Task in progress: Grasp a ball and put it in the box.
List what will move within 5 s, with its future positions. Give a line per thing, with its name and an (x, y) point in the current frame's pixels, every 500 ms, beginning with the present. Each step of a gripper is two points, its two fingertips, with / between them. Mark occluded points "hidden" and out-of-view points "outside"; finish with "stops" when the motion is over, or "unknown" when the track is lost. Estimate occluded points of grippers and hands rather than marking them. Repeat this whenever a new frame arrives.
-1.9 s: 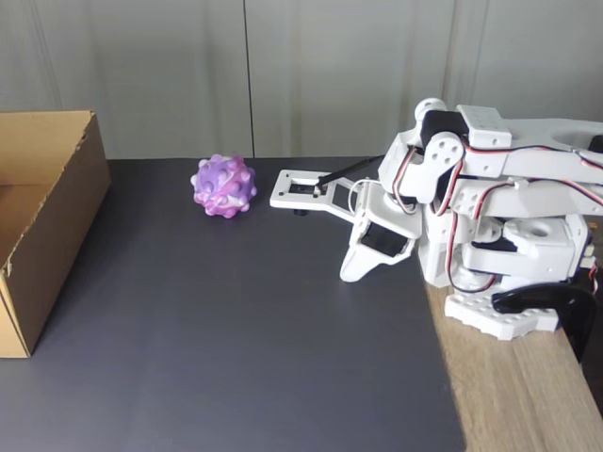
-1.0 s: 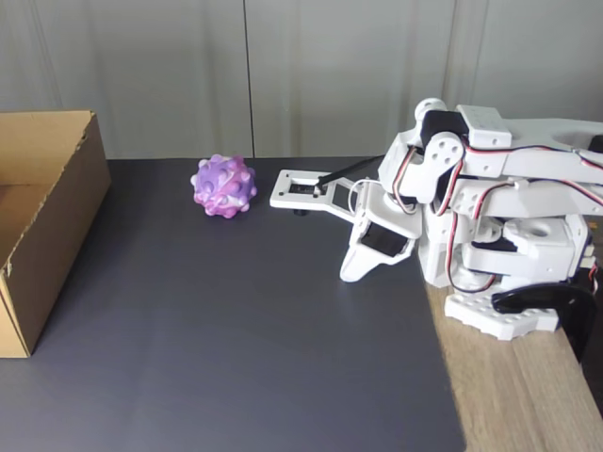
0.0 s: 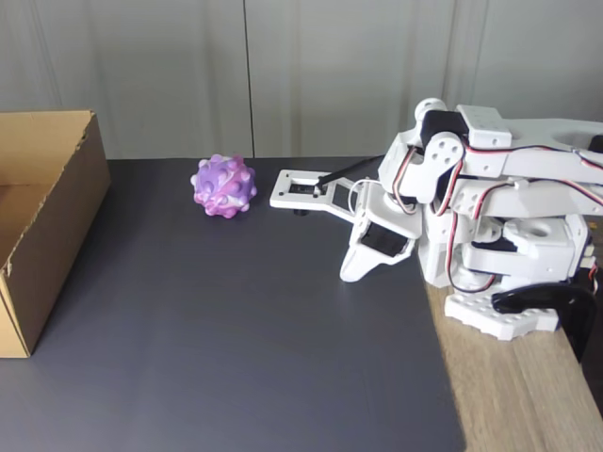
gripper: (210, 172)/(210, 172) (210, 172)/(210, 172) (210, 172)/(210, 172) (210, 169)/(210, 169) (221, 143)/(221, 143) (217, 113)/(217, 113) (204, 11)/(204, 11) outside outside outside/(155, 40) (137, 14)/(152, 64)

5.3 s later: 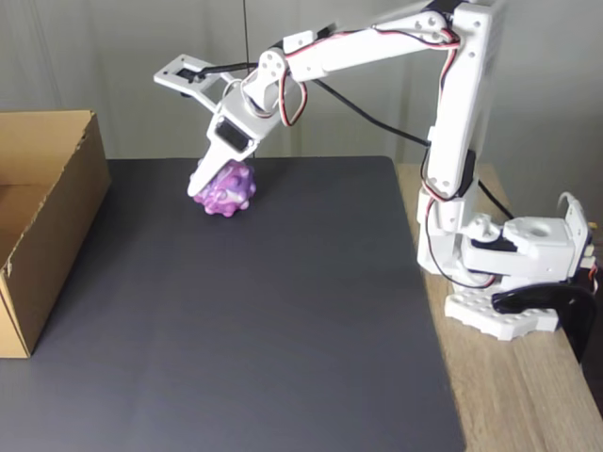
purple bumpy ball: (223, 186) (224, 187) (225, 188) (227, 187) (222, 174) (191, 128) (118, 66) (43, 62) (0, 96) (0, 134) (0, 158)
gripper: (133, 29)/(149, 78) (125, 44)/(135, 75) (124, 59)/(130, 77) (125, 68)/(126, 70) (116, 65)/(116, 67) outside outside outside outside outside outside

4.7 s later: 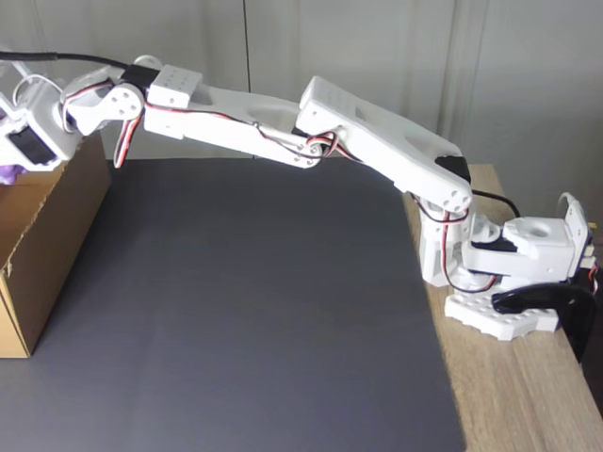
purple bumpy ball: (0, 149) (0, 165) (0, 176) (8, 198) (15, 214) (17, 209) (15, 213) stops

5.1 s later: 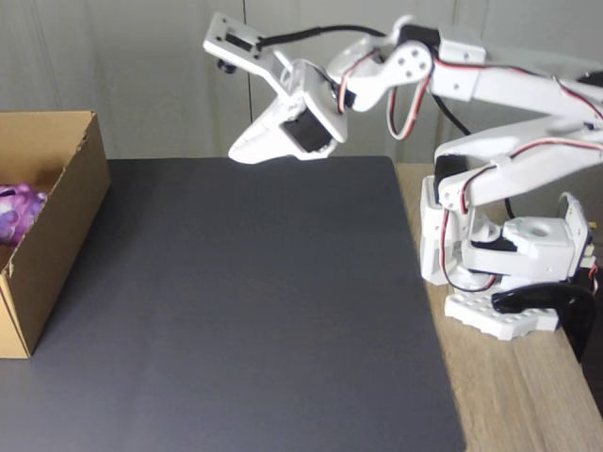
gripper: outside outside (211, 15)/(211, 15) (201, 106)/(201, 106) (207, 149)/(207, 149) (209, 166)/(209, 166) stops

